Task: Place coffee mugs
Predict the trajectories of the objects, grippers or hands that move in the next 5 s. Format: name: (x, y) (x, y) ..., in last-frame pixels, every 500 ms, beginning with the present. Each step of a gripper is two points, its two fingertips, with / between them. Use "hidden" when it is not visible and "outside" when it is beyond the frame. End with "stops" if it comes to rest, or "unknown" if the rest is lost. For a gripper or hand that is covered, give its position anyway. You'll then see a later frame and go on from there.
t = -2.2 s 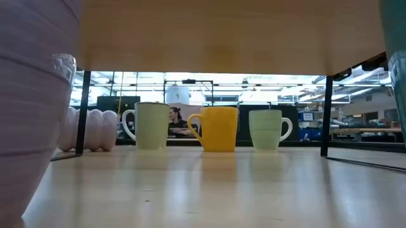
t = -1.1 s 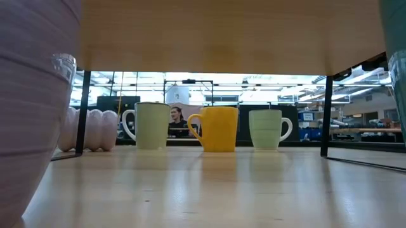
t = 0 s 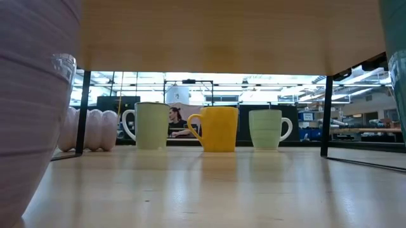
left gripper: outside outside outside outside outside outside outside (123, 107)/(127, 105) (126, 118)/(131, 116) (130, 123)/(134, 121) (131, 122)/(134, 121)

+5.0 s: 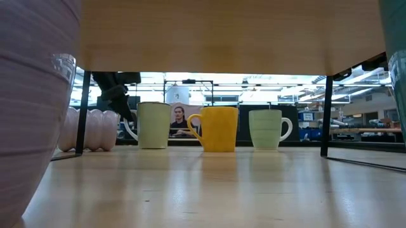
tall pale green mug with dark rim: (151, 125) (159, 116) (168, 107) hidden hidden hidden hidden hidden hidden hidden hidden
left gripper: (131, 122)/(134, 121) (140, 113)/(143, 112) (149, 104)/(151, 103) outside outside outside outside outside outside outside outside

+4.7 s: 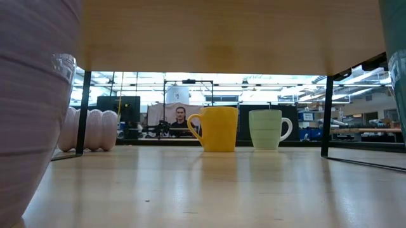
pink ribbed mug: (88, 130) (88, 130) (88, 130) (88, 130) (88, 130) (88, 130) (88, 130) (86, 130) (76, 130) (66, 129) (56, 129)
left gripper: outside outside outside outside outside (134, 87)/(137, 88) (121, 102)/(128, 108) (112, 112)/(121, 119) (99, 111)/(109, 119) (86, 109)/(96, 118) (72, 106)/(84, 118)

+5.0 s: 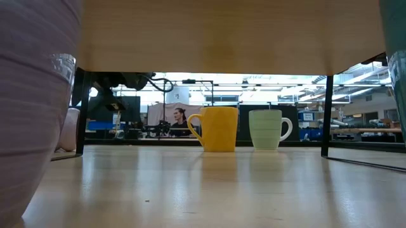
pink ribbed mug: (56, 129) (52, 129) (48, 125) (48, 117) (49, 114) (49, 113) (60, 123) (85, 123) (111, 122) (132, 123) (134, 124)
left gripper: (72, 106)/(84, 118) (69, 111)/(76, 117) (64, 111)/(69, 115) (61, 106)/(66, 110) (61, 104)/(65, 107) (62, 101)/(66, 104) (64, 103)/(69, 103) (86, 105)/(90, 104) (109, 107)/(112, 106) (128, 108)/(131, 106) (136, 104)/(138, 103)

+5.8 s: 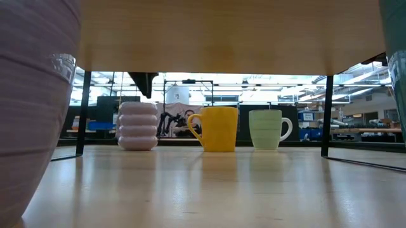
pink ribbed mug: (137, 126) (137, 126) (138, 126) (138, 126) (138, 126) (138, 121) (137, 115) (137, 109) hidden hidden hidden
left gripper: (147, 98)/(150, 98) (130, 102)/(134, 101) (114, 106)/(118, 104) (113, 119)/(118, 117) (117, 124)/(120, 122) (117, 118)/(120, 117) (117, 110)/(120, 109) (117, 102)/(120, 101) outside outside outside

